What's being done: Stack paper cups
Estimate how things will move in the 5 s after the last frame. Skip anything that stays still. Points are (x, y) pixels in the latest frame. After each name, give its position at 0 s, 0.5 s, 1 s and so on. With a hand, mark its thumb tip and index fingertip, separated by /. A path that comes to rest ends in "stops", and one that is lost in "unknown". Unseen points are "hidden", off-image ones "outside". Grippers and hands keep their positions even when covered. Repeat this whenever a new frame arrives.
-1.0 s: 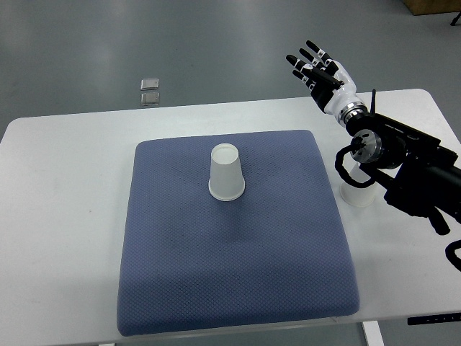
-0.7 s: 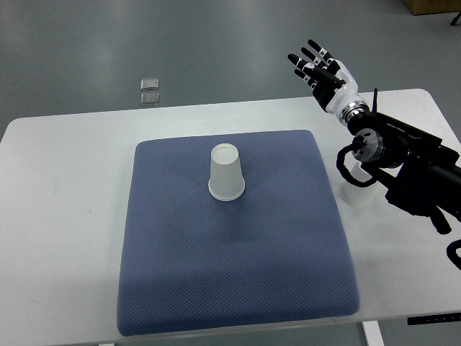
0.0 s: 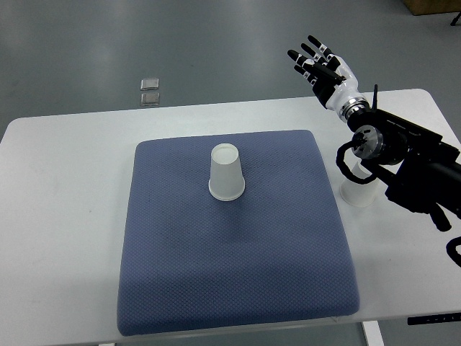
white paper cup: (362, 182) (362, 182) (362, 182) (362, 182) (362, 182) (362, 182) (362, 182) (362, 182) (361, 182) (358, 180) (333, 155)
black and white robot hand: (289, 52)/(309, 37) (292, 39)/(313, 20) (297, 45)/(311, 11) (347, 105)/(327, 62) (368, 170)/(326, 138) (376, 188)/(334, 158) (375, 190)/(337, 160) (373, 192)/(337, 162) (366, 190)/(343, 172) (360, 188)/(343, 175) (336, 163)/(316, 151)

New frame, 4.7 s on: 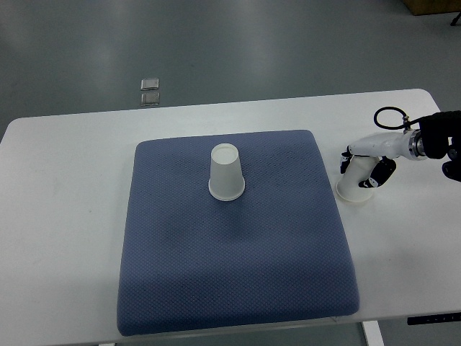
white paper cup: (357, 177) (318, 141) (276, 116) (234, 130) (226, 138) (223, 141) (223, 145) (225, 159) (226, 168) stops
black and white robot hand: (359, 185)/(341, 172) (321, 149)/(301, 137) (281, 123)/(258, 113) (238, 136)/(214, 128) (230, 145)/(206, 138) (226, 148)/(203, 140) (227, 152)/(204, 144) (231, 157)/(196, 141) (242, 141)/(208, 114) (255, 109)/(237, 75) (267, 77)/(265, 36)

